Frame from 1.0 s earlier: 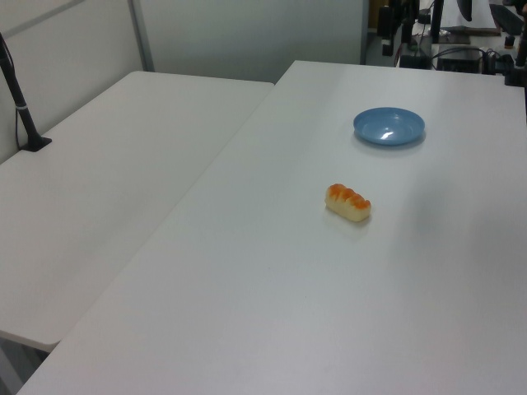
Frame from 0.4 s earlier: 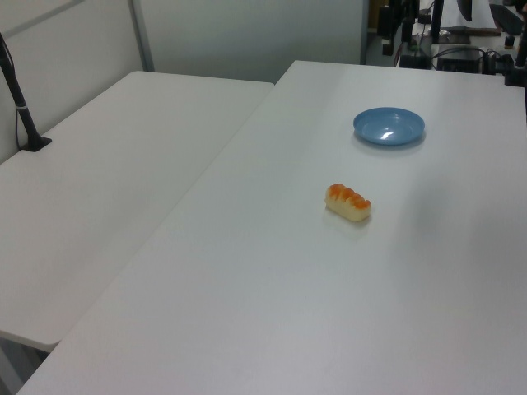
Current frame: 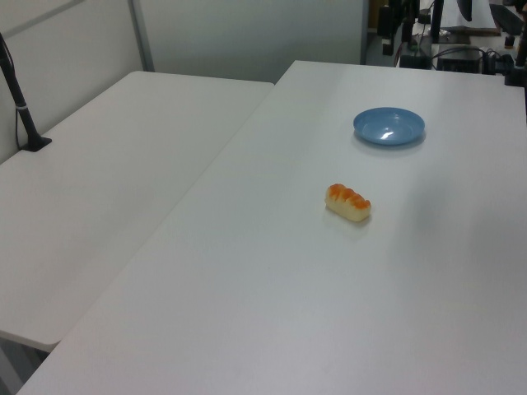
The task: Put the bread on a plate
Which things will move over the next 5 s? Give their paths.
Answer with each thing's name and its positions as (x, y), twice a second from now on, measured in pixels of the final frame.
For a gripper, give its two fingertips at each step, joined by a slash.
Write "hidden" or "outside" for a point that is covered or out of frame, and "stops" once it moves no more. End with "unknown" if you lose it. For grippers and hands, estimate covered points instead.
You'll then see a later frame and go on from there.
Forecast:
orange-topped bread roll: (348, 202) (348, 202) (348, 202) (348, 202) (348, 202) (349, 202) (345, 195) (344, 153) (371, 84) (377, 95) (382, 113)
gripper: (405, 43)/(388, 56) (404, 45)/(387, 58) (381, 75)/(362, 90) (362, 127)/(340, 145) (358, 174)/(337, 194) (366, 194)/(348, 215) (356, 202)/(350, 208) (350, 159)/(348, 162) (375, 92)/(372, 94) (388, 87)/(385, 90) (390, 118)/(385, 122)

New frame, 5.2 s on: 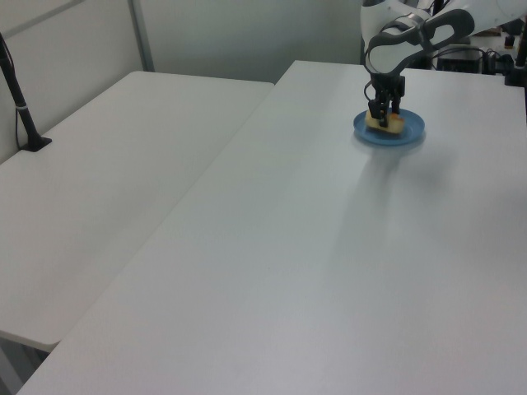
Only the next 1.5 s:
gripper: (395, 116)/(384, 127) (393, 84)/(375, 100) (392, 58)/(376, 72) (388, 66)/(375, 82)

